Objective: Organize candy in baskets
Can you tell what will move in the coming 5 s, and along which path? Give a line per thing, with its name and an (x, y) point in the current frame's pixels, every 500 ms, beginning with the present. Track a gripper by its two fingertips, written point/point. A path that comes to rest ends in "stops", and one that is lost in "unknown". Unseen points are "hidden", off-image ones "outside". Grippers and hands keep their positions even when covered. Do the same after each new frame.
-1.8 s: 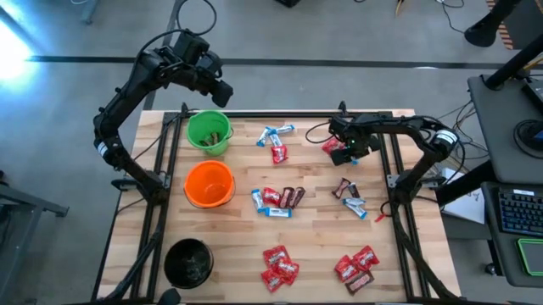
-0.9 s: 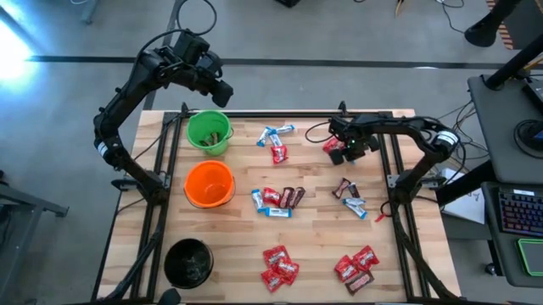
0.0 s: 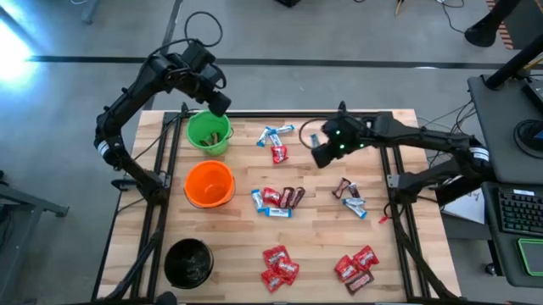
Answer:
blue and white candy bar: (316, 144) (283, 147) (264, 153) (244, 160) (226, 166) (219, 169) (218, 161) stops
robot's left gripper: (219, 102)/(224, 106) (225, 120)/(228, 124) (213, 116)/(216, 121) (208, 115)/(212, 120) stops
robot's right gripper: (314, 156)/(315, 156) (283, 158)/(283, 157) (255, 162)/(255, 162) (241, 168)/(241, 168) (225, 177)/(226, 177) (217, 181)/(218, 181) (217, 171)/(218, 171) stops

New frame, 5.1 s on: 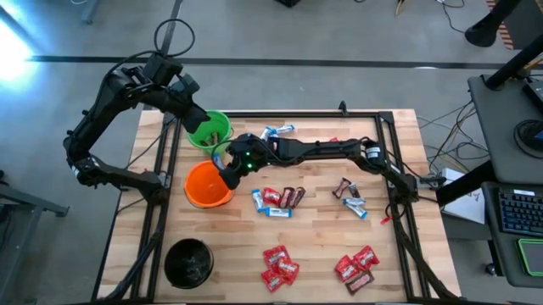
blue and white candy bar: (220, 163) (220, 164) (220, 168) (221, 169) (223, 169) (222, 174) (210, 194) stops
robot's left gripper: (206, 115)/(209, 119) (206, 115)/(210, 119) (204, 117)/(208, 121) (204, 117)/(208, 121) (204, 117)/(208, 121) (204, 118)/(208, 121) (205, 117)/(209, 121) (214, 117)/(218, 120) (234, 117)/(237, 120) (235, 101)/(238, 105) (233, 89)/(236, 94)
robot's right gripper: (220, 172)/(221, 171) (220, 177)/(221, 176) (221, 177)/(222, 176) (221, 176)/(222, 175) (220, 175)/(222, 173) (220, 177)/(222, 172) (230, 171)/(233, 167) (286, 150)/(289, 146) (300, 143)/(303, 140) (310, 142)/(314, 139) (318, 135)/(323, 135)

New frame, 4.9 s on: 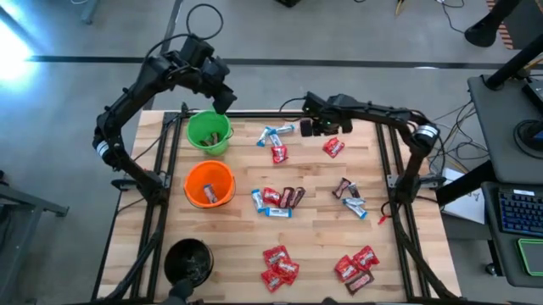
red candy packet: (333, 147) (333, 147) (333, 147) (333, 147) (333, 147) (333, 147) (327, 141) (308, 130) (300, 129) stops
robot's left gripper: (233, 93)/(236, 98) (228, 81)/(232, 86) (226, 79)/(230, 84) (226, 80)/(230, 84) (226, 80)/(230, 84) (226, 81)/(230, 85) (226, 86)/(229, 91) (238, 99)/(238, 103) (255, 100)/(256, 103) (273, 112)/(274, 115) (283, 114)/(284, 116)
robot's right gripper: (318, 133)/(323, 133) (327, 141)/(333, 141) (331, 147)/(340, 148) (330, 148)/(338, 149) (331, 154)/(339, 156) (334, 155)/(334, 155) (325, 145)/(325, 145) (306, 135)/(307, 135) (298, 134)/(298, 134) stops

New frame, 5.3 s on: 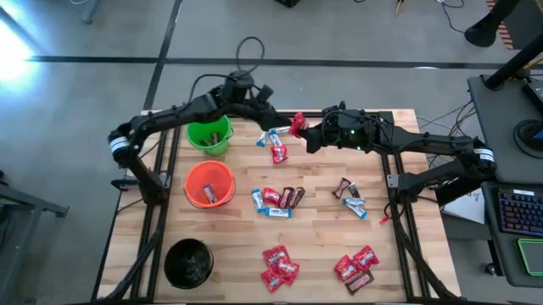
red candy packet: (300, 125) (300, 125) (300, 124) (300, 124) (299, 127) (296, 128) (265, 145) hidden hidden (179, 245) (186, 259)
robot's left gripper: (291, 122)/(293, 124) (302, 117)/(303, 119) (300, 121)/(302, 123) (301, 122)/(302, 123) (300, 126)/(300, 126) (297, 126)/(297, 126) (272, 143)/(272, 143) (219, 178)/(219, 178) (185, 224)/(185, 224) (178, 250)/(178, 250) (185, 262)/(185, 262)
robot's right gripper: (297, 131)/(297, 131) (298, 132)/(299, 132) (298, 129)/(299, 129) (298, 128)/(298, 128) (300, 132)/(301, 132) (305, 140)/(311, 135) (316, 149)/(325, 144) (318, 150)/(327, 146) (317, 154)/(326, 151) (317, 166)/(326, 162) (328, 174)/(337, 168)

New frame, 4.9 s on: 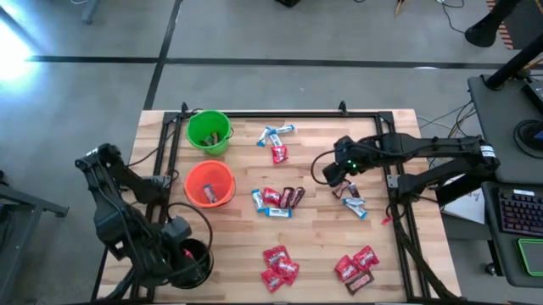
red candy packet: (185, 257) (190, 267) stops
robot's left gripper: (185, 262)/(185, 262) (177, 260)/(179, 262) (186, 253)/(190, 256) (214, 212)/(217, 215) (222, 191)/(225, 194) (220, 169)/(223, 172) (213, 151)/(216, 155) (208, 144)/(211, 148) (202, 141)/(204, 145) (198, 138)/(201, 141) (196, 138)/(199, 141)
robot's right gripper: (328, 173)/(337, 167) (328, 174)/(337, 168) (327, 174)/(335, 167) (320, 169)/(327, 161) (321, 168)/(329, 161) (317, 168)/(326, 161) (305, 168)/(314, 161) (291, 163)/(298, 157) (279, 154)/(288, 150) (281, 153)/(290, 151) (277, 157)/(286, 156)

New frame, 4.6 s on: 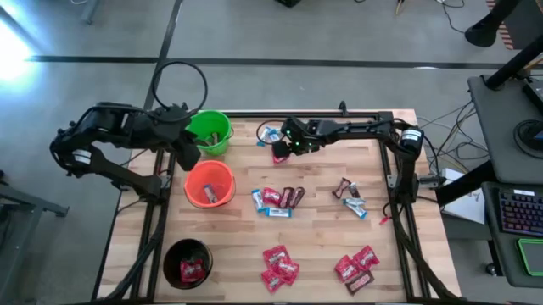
red candy packet: (279, 154) (279, 154) (279, 154) (279, 154) hidden (276, 152) (277, 155) (281, 156) (280, 148) (283, 145) (288, 144)
robot's left gripper: (197, 137)/(200, 141) (195, 138)/(198, 141) (192, 137)/(195, 141) (192, 136)/(195, 140) (192, 137)/(195, 140) (216, 148)/(218, 152) (234, 137)/(237, 141) (235, 127)/(238, 131) (244, 134)/(248, 136) (267, 139)/(270, 142) (268, 133)/(275, 137)
robot's right gripper: (281, 152)/(290, 150) (277, 158)/(286, 156) (278, 157)/(284, 156) (283, 161)/(283, 161) (280, 158)/(280, 158) (278, 155)/(278, 155) (279, 157)/(279, 157) (283, 158)/(283, 158) (283, 149)/(283, 149) (286, 149)/(286, 149) (287, 146)/(287, 146)

